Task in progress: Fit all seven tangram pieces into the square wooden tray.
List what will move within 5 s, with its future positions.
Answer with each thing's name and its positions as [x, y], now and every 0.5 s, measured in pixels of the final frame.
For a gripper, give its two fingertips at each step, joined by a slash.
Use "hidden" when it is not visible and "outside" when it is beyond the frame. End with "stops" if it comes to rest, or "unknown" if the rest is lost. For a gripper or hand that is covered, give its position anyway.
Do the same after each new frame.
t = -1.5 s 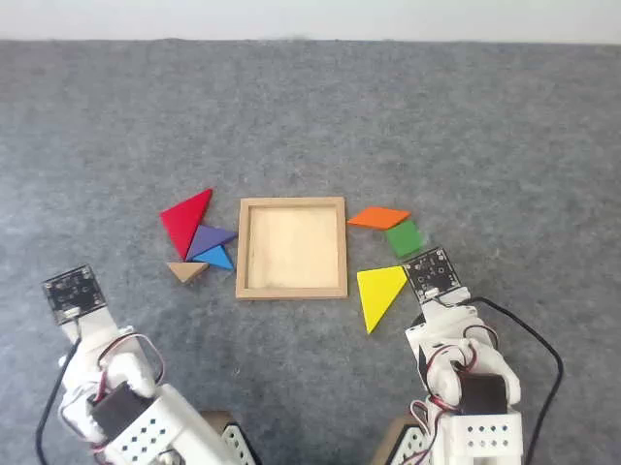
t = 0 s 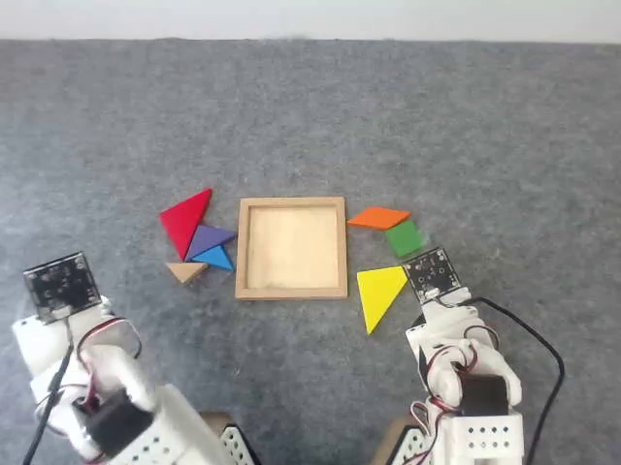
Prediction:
left gripper: [76, 329]/[105, 317] [102, 288]/[136, 282] [129, 247]/[166, 247] [155, 205]/[197, 212] [159, 204]/[200, 211] [160, 206]/[201, 212] [169, 209]/[207, 217] [169, 206]/[193, 214] [167, 205]/[190, 214] [165, 205]/[195, 214] [163, 205]/[200, 215]
right gripper: [430, 295]/[423, 298] [430, 295]/[423, 298] [430, 295]/[423, 298] [430, 295]/[423, 298] [430, 295]/[423, 298] [430, 295]/[423, 298] [430, 295]/[423, 298] [430, 295]/[423, 298] [433, 295]/[426, 298] [438, 295]/[431, 298] [443, 295]/[436, 298]

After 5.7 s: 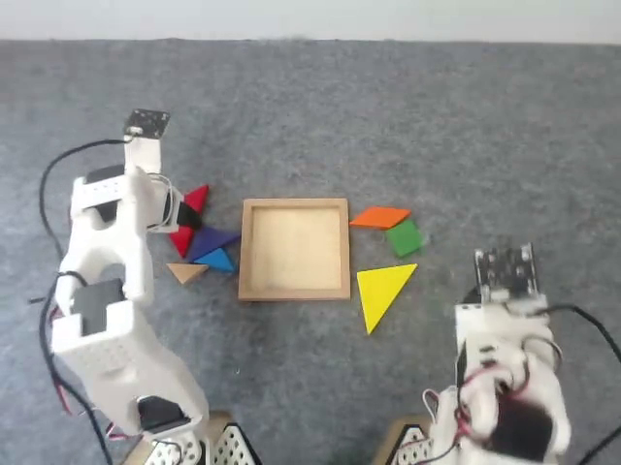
large yellow triangle: [381, 290] [381, 290] [381, 290] [381, 290] [382, 290] [383, 290] [383, 290] [383, 294] [382, 298] [386, 306] [390, 308]
right gripper: [490, 295]/[465, 298] [418, 280]/[381, 279] [402, 286]/[365, 277] [395, 291]/[358, 281] [395, 293]/[359, 281] [396, 294]/[361, 280] [398, 295]/[363, 278] [397, 295]/[363, 281] [397, 295]/[362, 286] [395, 294]/[366, 303] [399, 294]/[373, 311]

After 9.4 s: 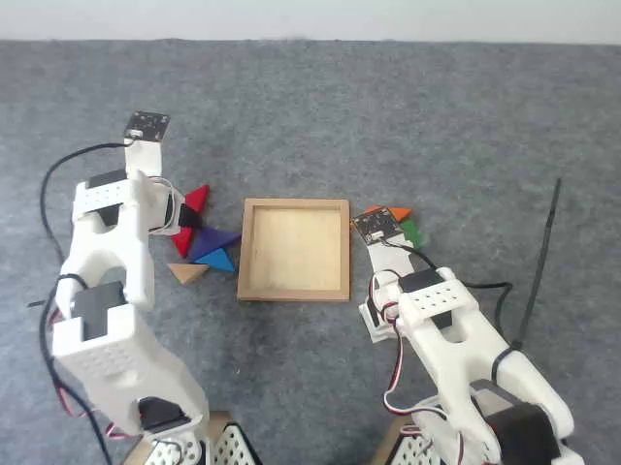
right gripper: [405, 300]/[378, 313] [401, 279]/[380, 297] [398, 258]/[382, 282] [395, 236]/[384, 266] [312, 213]/[310, 242] [298, 211]/[301, 240] [297, 210]/[301, 243] [337, 234]/[329, 260] [377, 257]/[357, 277] [390, 267]/[366, 284] [386, 267]/[362, 285]

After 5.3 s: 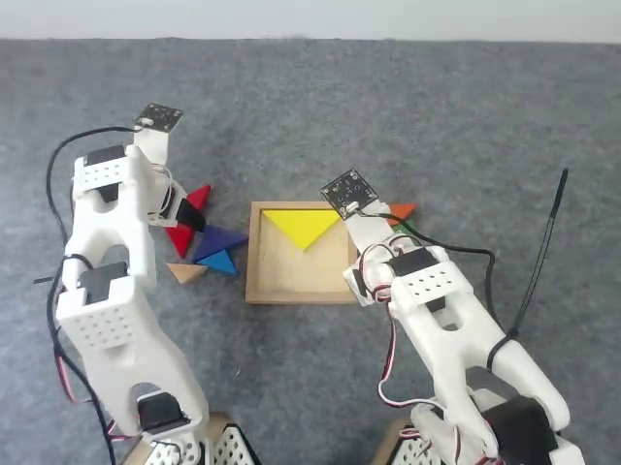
left gripper: [161, 209]/[204, 228] [160, 206]/[203, 225] [163, 204]/[206, 224] [163, 197]/[190, 210] [164, 198]/[187, 211] [167, 202]/[180, 212] [170, 208]/[178, 214] [164, 212]/[198, 230] [170, 214]/[210, 232] [166, 212]/[208, 228] [162, 211]/[206, 225]

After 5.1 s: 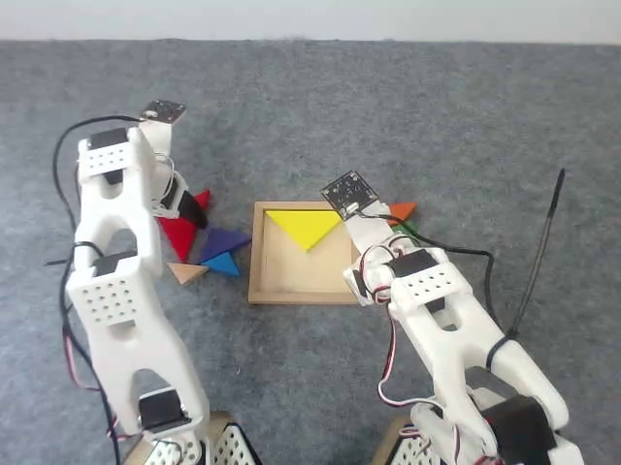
large red triangle: [183, 223] [175, 221] [167, 218] [165, 218] [164, 220] [169, 221] [178, 222] [232, 226] [269, 231] [282, 235] [289, 237]
left gripper: [161, 210]/[206, 225] [155, 208]/[197, 227] [149, 207]/[188, 229] [147, 206]/[186, 231] [147, 209]/[183, 233] [153, 210]/[188, 234] [163, 209]/[197, 234] [222, 211]/[244, 245] [266, 212]/[274, 251] [282, 212]/[279, 252] [292, 212]/[282, 252]
right gripper: [386, 267]/[362, 285] [386, 267]/[362, 285] [386, 267]/[362, 285] [386, 267]/[362, 285] [386, 267]/[362, 285] [387, 267]/[363, 284] [389, 266]/[364, 282] [411, 256]/[384, 269] [434, 249]/[405, 259] [450, 248]/[421, 254] [460, 247]/[430, 251]

